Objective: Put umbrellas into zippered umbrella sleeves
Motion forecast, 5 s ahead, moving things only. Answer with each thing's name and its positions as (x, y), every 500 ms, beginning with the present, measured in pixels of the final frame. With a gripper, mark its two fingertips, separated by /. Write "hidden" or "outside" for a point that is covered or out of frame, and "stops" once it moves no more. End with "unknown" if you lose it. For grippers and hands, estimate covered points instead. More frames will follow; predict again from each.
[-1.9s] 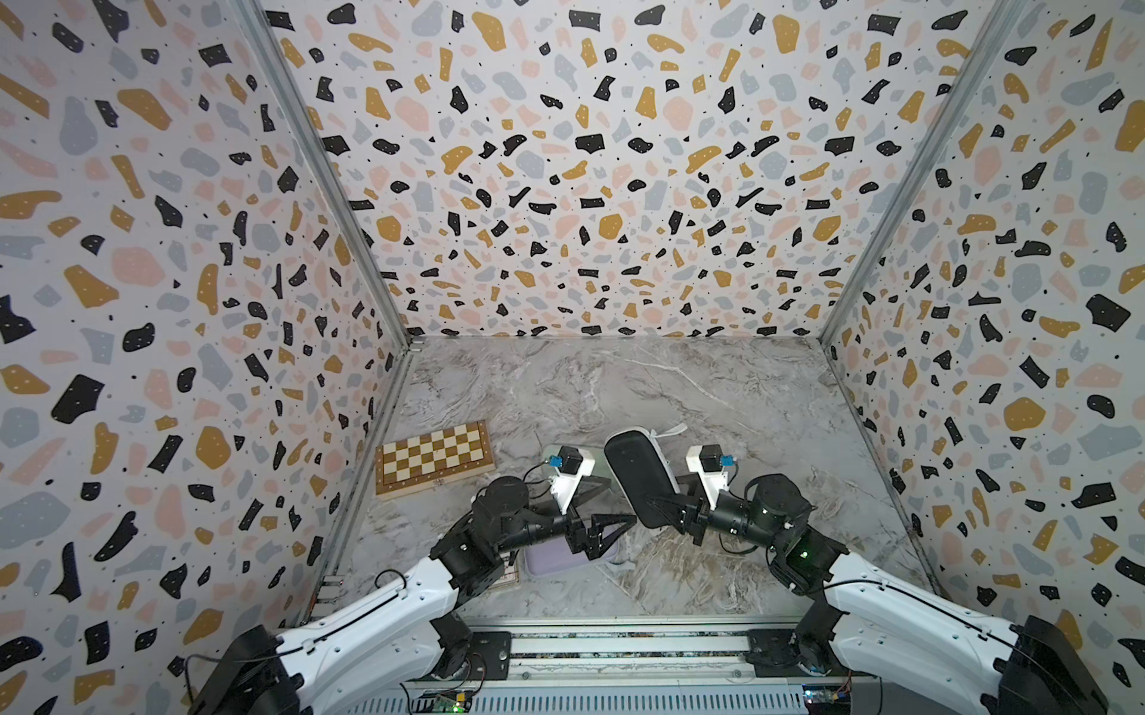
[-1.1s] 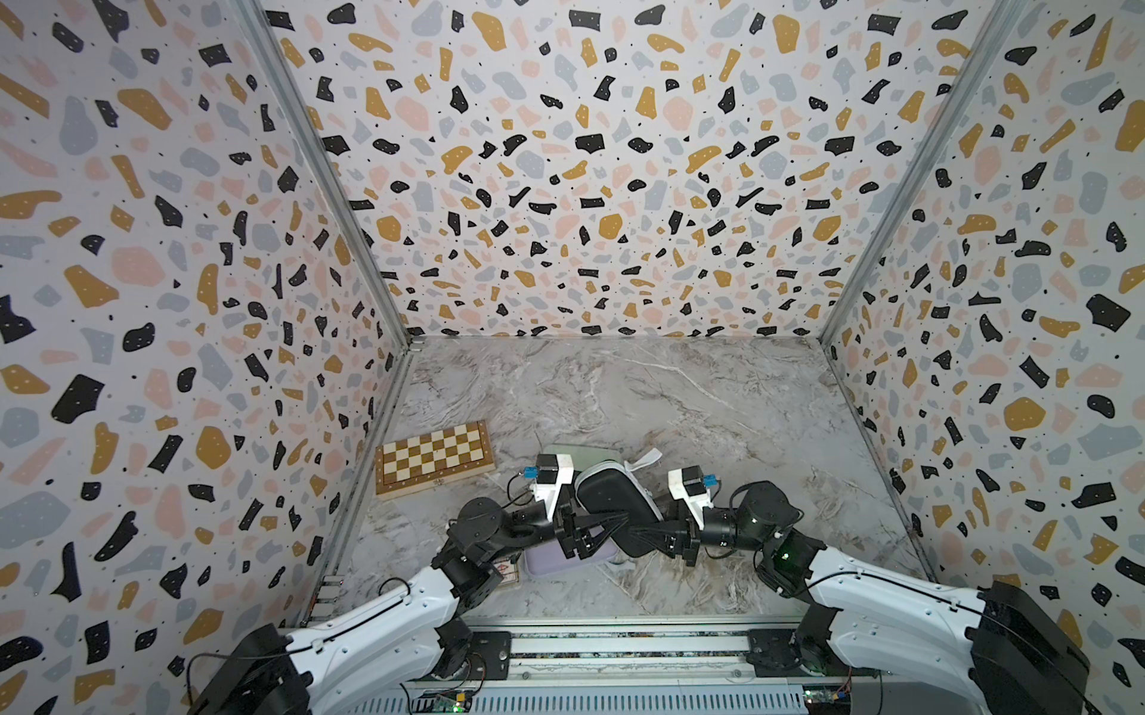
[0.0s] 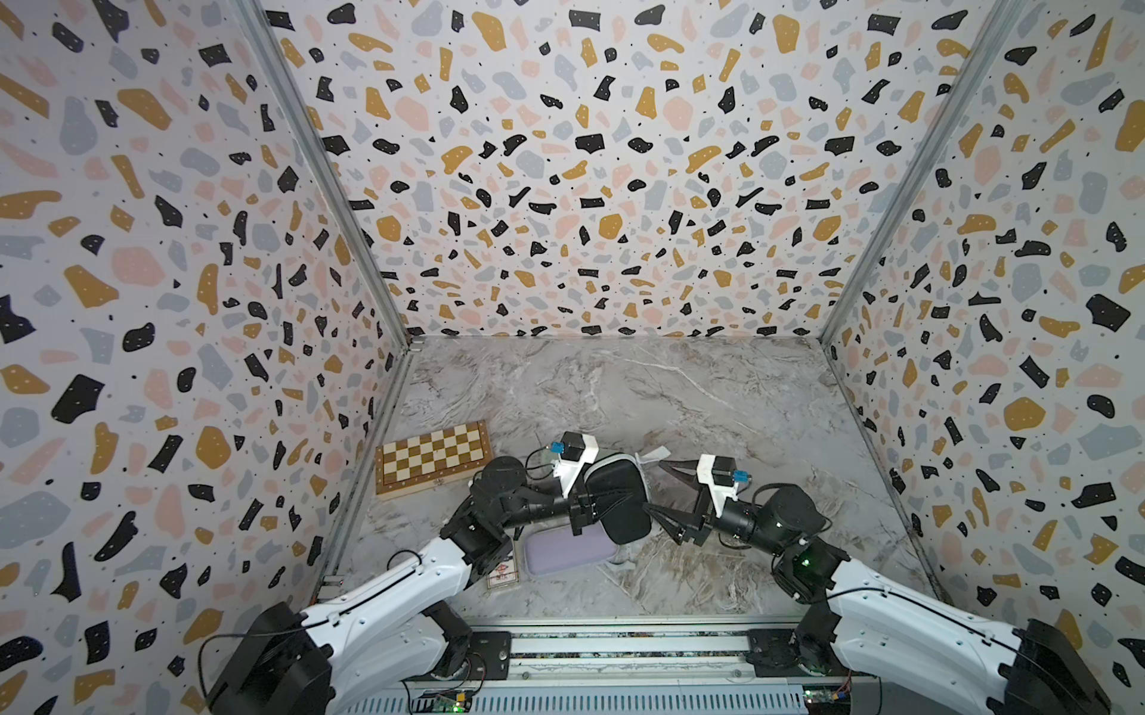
black zippered umbrella sleeve: (619, 499) (626, 510) (626, 513) (626, 513) (627, 513) (629, 512) (633, 506) (640, 491) (635, 478) (629, 471) (626, 469)
robot's left gripper: (627, 478)/(632, 490) (636, 491)/(638, 504) (637, 493)/(639, 505) (637, 492)/(639, 504) (639, 494)/(641, 506) (639, 493)/(641, 504) (641, 483)/(645, 492) (646, 469)/(651, 476) (639, 456)/(646, 464) (632, 443)/(640, 449) (625, 441)/(633, 446)
robot's right gripper: (643, 503)/(659, 465) (654, 506)/(676, 476) (657, 512)/(671, 489) (653, 512)/(663, 495) (650, 507)/(658, 495) (652, 502)/(653, 500) (656, 499)/(657, 498) (662, 501)/(663, 500) (657, 508)/(657, 507) (649, 516)/(649, 515) (636, 523)/(637, 522)

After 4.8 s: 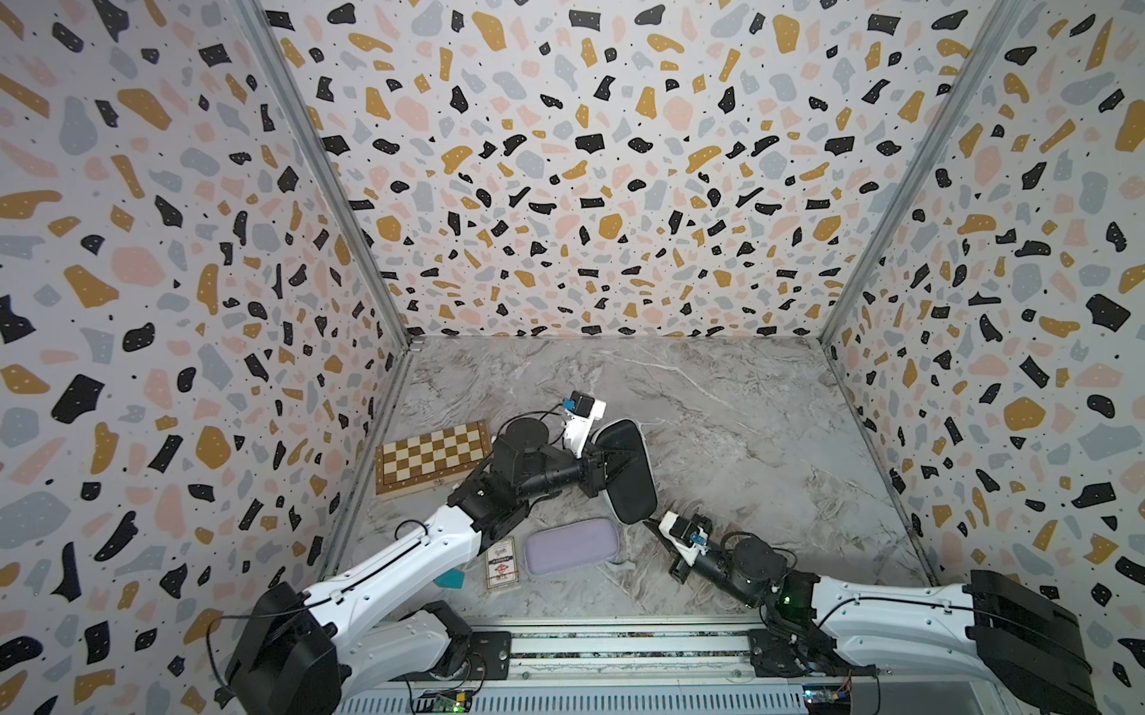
black zippered umbrella sleeve: (626, 472) (626, 465) (632, 459) (640, 458) (649, 461) (658, 460) (662, 456) stops
robot's left gripper: (626, 445)/(634, 451) (623, 439)/(631, 442) (624, 436)/(633, 439) (632, 438)/(641, 440) (644, 445)/(653, 445) (650, 453)/(666, 453) (637, 469)/(663, 469) (634, 471)/(662, 473) (663, 431)/(689, 440) (664, 439)/(686, 451) (664, 441)/(681, 450)
robot's right gripper: (642, 523)/(643, 522) (629, 522)/(629, 521) (626, 513)/(627, 512) (638, 503)/(639, 503) (654, 502)/(655, 501) (673, 494)/(674, 494) (688, 486)/(689, 486) (697, 471)/(698, 471) (700, 461)/(700, 461) (696, 460)/(697, 460) (688, 469)/(689, 468)

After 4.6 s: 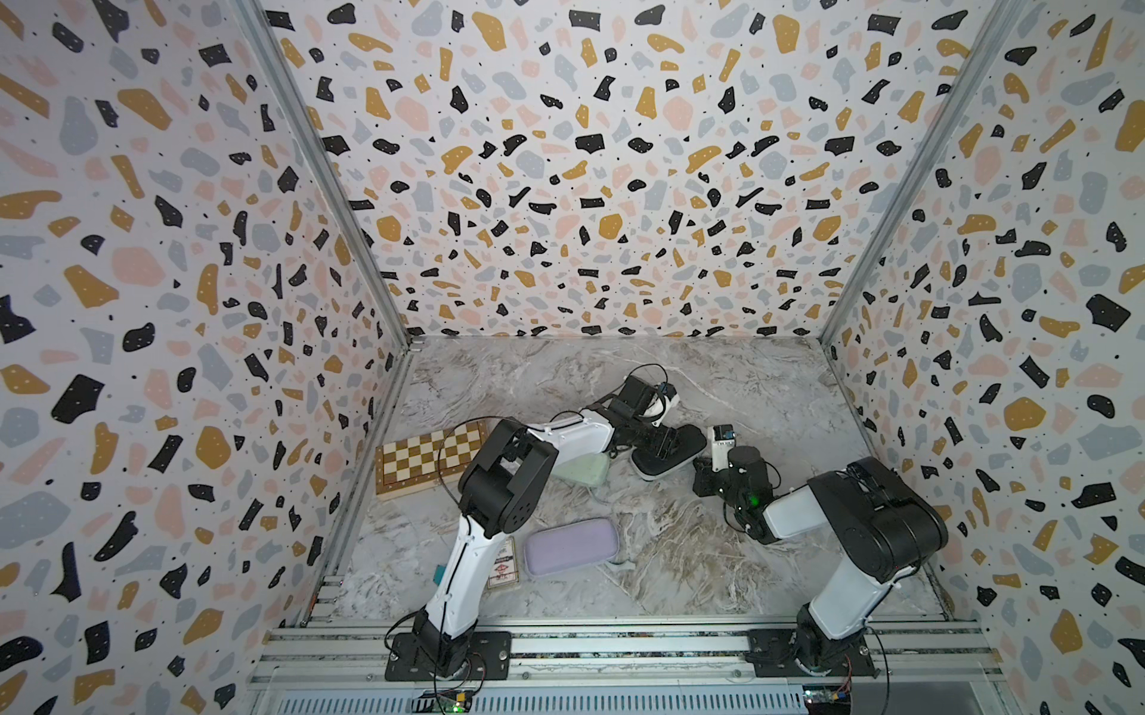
robot's left gripper: (664, 440)/(685, 450) (663, 440)/(681, 449) (664, 441)/(680, 448) (653, 449)/(669, 453) (660, 441)/(685, 451) (669, 445)/(687, 454) (670, 446)/(686, 452) (660, 446)/(674, 449) (636, 445)/(663, 450) (664, 421)/(687, 431) (669, 424)/(681, 429)
robot's right gripper: (693, 461)/(694, 461) (684, 473)/(685, 473) (662, 489)/(662, 488) (652, 497)/(653, 497) (680, 480)/(681, 479) (679, 479)/(680, 479) (665, 493)/(666, 493) (652, 496)/(652, 496) (669, 501)/(670, 500) (681, 500)/(682, 500) (683, 502)/(684, 502)

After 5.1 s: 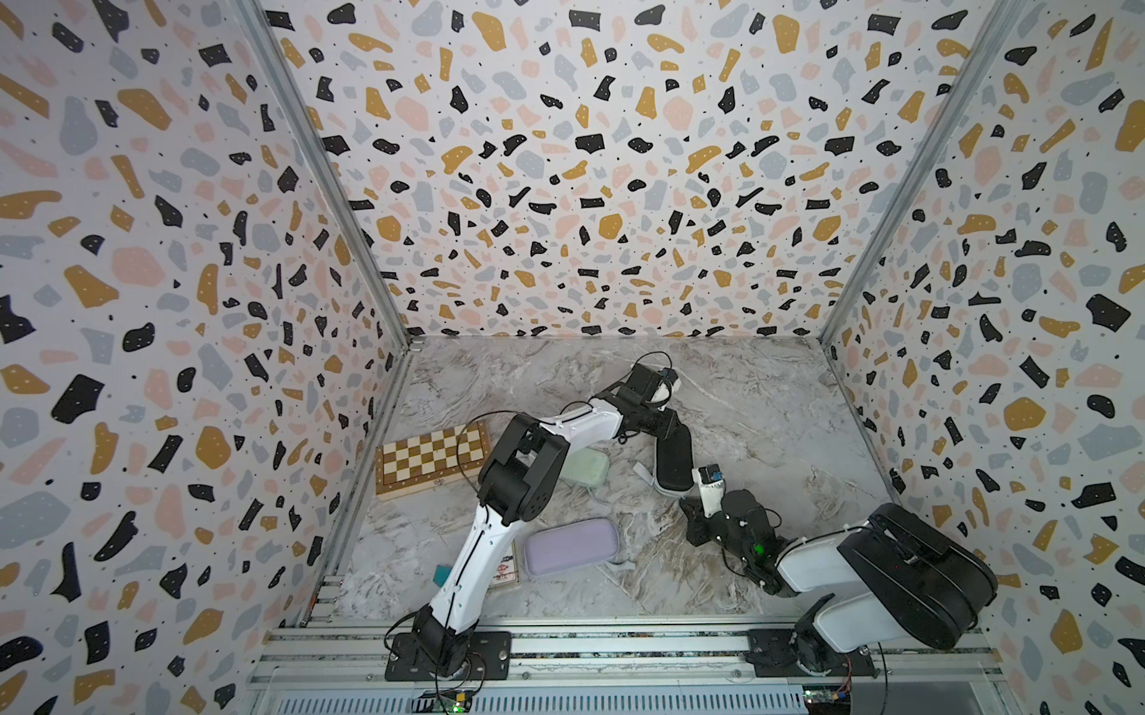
robot's left gripper: (669, 424)/(680, 428) (660, 424)/(667, 426) (634, 426)/(642, 426) (624, 421)/(647, 424) (635, 424)/(641, 424) (637, 427)/(642, 428) (629, 429)/(633, 429) (628, 439)/(637, 439) (622, 450)/(650, 454) (557, 395)/(605, 402) (452, 436)/(499, 435)
robot's right gripper: (680, 504)/(681, 503) (663, 504)/(664, 504) (660, 498)/(661, 498) (679, 483)/(680, 483) (680, 485)/(681, 485) (675, 490)/(676, 490) (667, 482)/(668, 482) (684, 478)/(687, 477) (694, 471)/(715, 470) (712, 418)/(750, 415) (732, 408)/(779, 405)

